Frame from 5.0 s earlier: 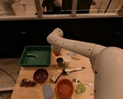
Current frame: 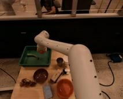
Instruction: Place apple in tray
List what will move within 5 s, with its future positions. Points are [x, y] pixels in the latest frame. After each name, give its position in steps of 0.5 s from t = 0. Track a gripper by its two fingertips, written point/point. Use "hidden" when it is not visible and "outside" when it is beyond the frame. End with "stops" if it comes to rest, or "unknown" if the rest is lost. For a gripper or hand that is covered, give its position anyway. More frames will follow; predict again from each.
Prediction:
robot's right gripper: [41, 52]/[41, 52] [41, 53]/[40, 53] [40, 53]/[40, 53] [40, 53]/[40, 53] [40, 53]/[40, 53] [40, 53]/[40, 53] [40, 53]/[40, 53] [40, 53]/[40, 53] [40, 53]/[40, 53] [41, 53]/[40, 53] [42, 53]/[38, 53]

